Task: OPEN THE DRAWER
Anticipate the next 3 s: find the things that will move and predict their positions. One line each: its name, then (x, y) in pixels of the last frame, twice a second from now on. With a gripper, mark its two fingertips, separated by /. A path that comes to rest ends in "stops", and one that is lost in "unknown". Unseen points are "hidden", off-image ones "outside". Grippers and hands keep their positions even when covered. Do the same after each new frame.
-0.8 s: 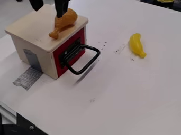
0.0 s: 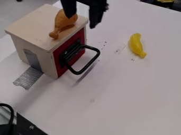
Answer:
red-fronted wooden drawer with black handle: (53, 44) (53, 44) (53, 44) (63, 49) (71, 52) (77, 55) (82, 57)
black robot gripper: (69, 18)/(92, 28) (74, 52)/(94, 64) (75, 72)/(92, 85) (89, 81)/(99, 89) (101, 82)/(110, 88) (109, 73)/(124, 83) (117, 63)/(139, 78)

